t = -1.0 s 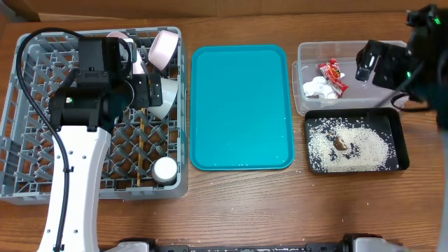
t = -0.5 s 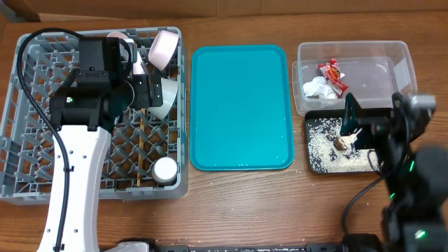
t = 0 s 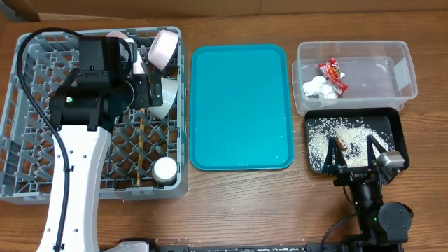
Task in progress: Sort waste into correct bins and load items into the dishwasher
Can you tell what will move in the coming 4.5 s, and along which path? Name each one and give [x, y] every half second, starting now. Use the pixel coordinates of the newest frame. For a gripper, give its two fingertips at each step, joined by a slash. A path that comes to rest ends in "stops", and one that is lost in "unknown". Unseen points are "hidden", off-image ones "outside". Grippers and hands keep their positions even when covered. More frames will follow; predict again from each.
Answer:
robot's left gripper: [115, 88]/[156, 86] [115, 88]/[156, 86] [115, 88]/[156, 86] [109, 89]/[150, 87] [110, 128]/[150, 124] [121, 149]/[159, 147] stops
robot's right gripper: [332, 138]/[368, 136] [326, 142]/[360, 140] stops

